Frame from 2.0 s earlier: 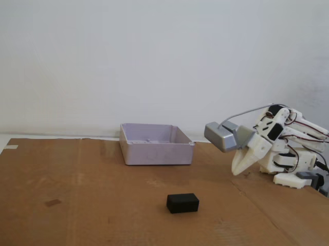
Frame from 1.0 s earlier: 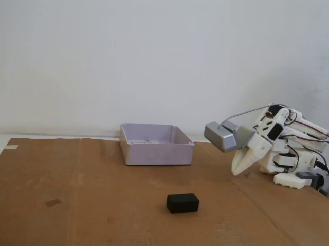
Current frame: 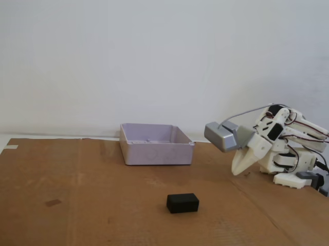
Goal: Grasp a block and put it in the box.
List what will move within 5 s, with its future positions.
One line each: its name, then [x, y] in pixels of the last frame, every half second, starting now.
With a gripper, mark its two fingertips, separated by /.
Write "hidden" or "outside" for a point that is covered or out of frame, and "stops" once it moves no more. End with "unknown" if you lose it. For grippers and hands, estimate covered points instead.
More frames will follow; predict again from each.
gripper: [233, 173]/[233, 173] [233, 173]/[233, 173] [231, 169]/[231, 169] [214, 156]/[214, 156] [209, 156]/[209, 156] [195, 154]/[195, 154] [193, 152]/[193, 152] [188, 166]/[188, 166] [191, 179]/[191, 179] [185, 183]/[185, 183] [182, 187]/[182, 187]

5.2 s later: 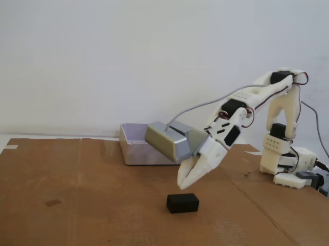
gripper: [179, 186]/[179, 186] [178, 187]/[170, 180] [181, 189]/[165, 175] [188, 194]/[171, 179] [193, 199]/[176, 185] [194, 208]/[176, 196] [191, 213]/[173, 202] [182, 210]/[164, 198] [182, 210]/[163, 198] [180, 209]/[169, 202] [180, 209]/[172, 203]

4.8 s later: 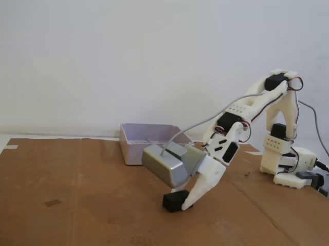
black block: [178, 201] [178, 201] [174, 198] [168, 192] [159, 169] [148, 141] [147, 133] [146, 125] [146, 117] [151, 114] [155, 118]
gripper: [180, 209]/[171, 203] [180, 209]/[172, 203] [179, 208]/[171, 202] [173, 201]/[165, 194] [158, 171]/[150, 163] [147, 147]/[140, 137] [143, 132]/[137, 123] [142, 125]/[137, 116] [143, 119]/[139, 110] [148, 114]/[144, 106] [151, 120]/[147, 112]

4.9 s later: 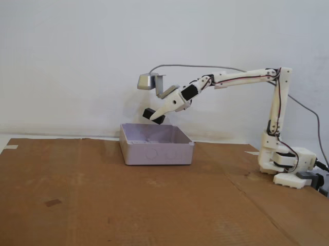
black block: [154, 116] [158, 124] [159, 127] [159, 130] [159, 134] [158, 139] [159, 142] [159, 145] stops
gripper: [150, 118]/[146, 110] [155, 128]/[151, 121] [155, 129]/[151, 121] [155, 129]/[151, 121] [156, 134]/[151, 127] [155, 140]/[149, 133] [156, 144]/[150, 137] [156, 145]/[150, 137] [156, 145]/[149, 137] [155, 142]/[149, 133] [152, 129]/[147, 120]

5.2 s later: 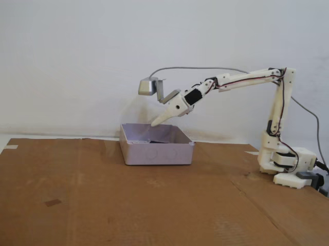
gripper: [151, 124]/[146, 114] [150, 109]/[146, 98] [152, 97]/[149, 85] [158, 94]/[155, 85] [170, 84]/[170, 84] [184, 99]/[184, 99] [197, 112]/[197, 112] [206, 125]/[206, 125] [209, 134]/[209, 133] [209, 141]/[209, 141] [209, 142]/[209, 142]

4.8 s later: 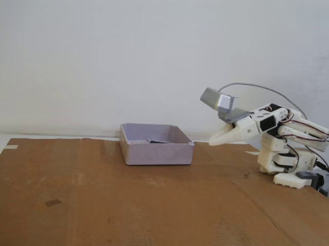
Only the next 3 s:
gripper: [209, 142]/[209, 142] [213, 152]/[213, 152] [222, 165]/[222, 165] [231, 171]/[231, 171] stops

